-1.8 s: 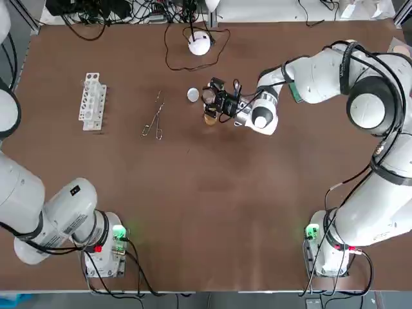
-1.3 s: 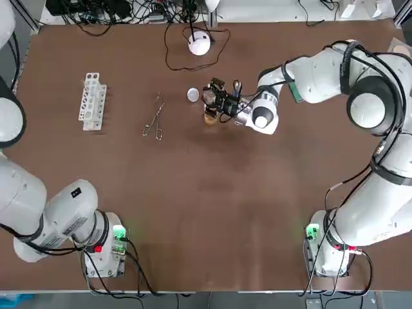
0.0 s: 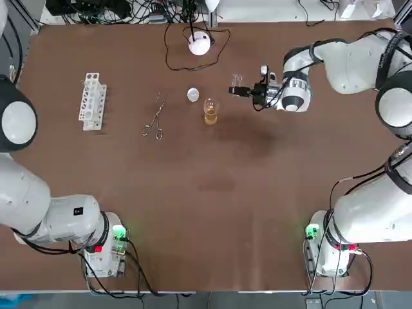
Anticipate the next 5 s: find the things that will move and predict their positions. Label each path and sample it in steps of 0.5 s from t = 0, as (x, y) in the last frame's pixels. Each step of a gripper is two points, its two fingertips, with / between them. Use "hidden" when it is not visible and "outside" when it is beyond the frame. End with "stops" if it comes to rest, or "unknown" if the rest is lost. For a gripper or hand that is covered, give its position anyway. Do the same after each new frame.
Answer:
empty clear glass beaker: (236, 84) (260, 95) (289, 102) (312, 112) (319, 117) (319, 117) (316, 118) (313, 120) stops
right gripper: (231, 89)/(229, 91) (254, 98)/(253, 102) (283, 103)/(282, 110) (307, 110)/(306, 120) (313, 114)/(312, 125) (313, 115)/(313, 127) (310, 116)/(311, 128) (307, 117)/(308, 129) (305, 118)/(306, 130) stops

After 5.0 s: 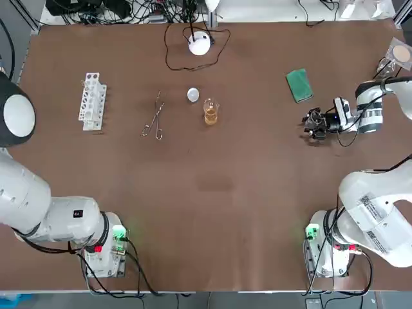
right gripper: (303, 118)/(305, 131) (302, 118)/(305, 131) (302, 118)/(305, 132) (302, 116)/(305, 132) (303, 114)/(307, 133) (305, 112)/(309, 131) (306, 108)/(311, 129) (307, 107)/(311, 128) (308, 106)/(312, 127) (311, 99)/(317, 117) (316, 90)/(322, 105)

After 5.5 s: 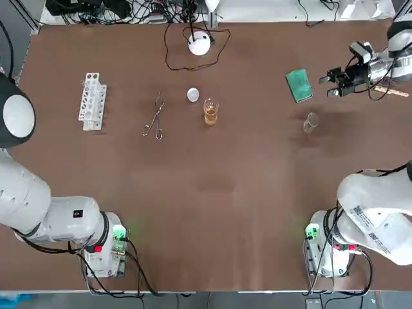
right gripper: (320, 80)/(328, 93) (316, 57)/(321, 66) (309, 42)/(311, 47) (306, 32)/(312, 36) (306, 24)/(320, 27) (320, 11)/(338, 12) outside outside outside (346, 5)/(368, 2) (341, 10)/(363, 8)

